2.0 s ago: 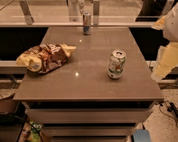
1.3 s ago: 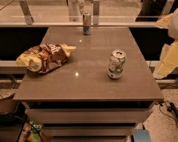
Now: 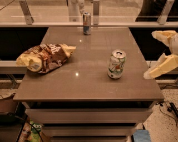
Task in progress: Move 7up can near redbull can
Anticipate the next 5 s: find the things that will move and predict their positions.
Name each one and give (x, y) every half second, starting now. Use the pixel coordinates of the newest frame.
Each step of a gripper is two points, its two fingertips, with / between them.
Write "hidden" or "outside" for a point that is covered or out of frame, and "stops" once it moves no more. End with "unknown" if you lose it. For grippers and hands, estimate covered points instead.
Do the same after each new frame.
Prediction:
white and green 7up can: (117, 64) (117, 64) (117, 64) (117, 64) (117, 64) (117, 64) (117, 64) (116, 65) (115, 63) (114, 59) (113, 56)
robot gripper: (145, 76)/(153, 34) (135, 77)/(143, 40) (130, 79)/(135, 45) (126, 80)/(130, 48) (123, 81)/(126, 49) (119, 79)/(123, 51) (115, 72)/(119, 57) (114, 70)/(118, 57) (114, 67)/(118, 55) (113, 64)/(116, 52) (112, 60)/(115, 48)

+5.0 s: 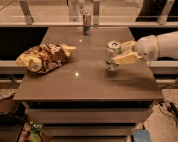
white and green 7up can: (113, 56) (111, 45) (108, 34) (105, 29) (105, 26) (107, 24) (107, 24) (105, 26) (104, 27) (103, 29) (103, 29)
robot gripper: (112, 60)/(115, 48) (110, 48)/(113, 38) (107, 36)/(110, 27) (103, 31)/(107, 22) (103, 28)/(106, 20) (104, 26)/(107, 18) (103, 25)/(107, 18) (102, 27)/(105, 20) (101, 28)/(104, 22) (100, 29)/(103, 23) (99, 30)/(103, 23)

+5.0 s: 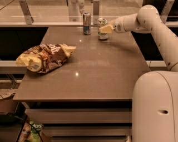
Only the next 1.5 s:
robot gripper: (99, 30)/(103, 23) (98, 32)/(103, 22) (97, 34)/(103, 21) (96, 36)/(103, 21)

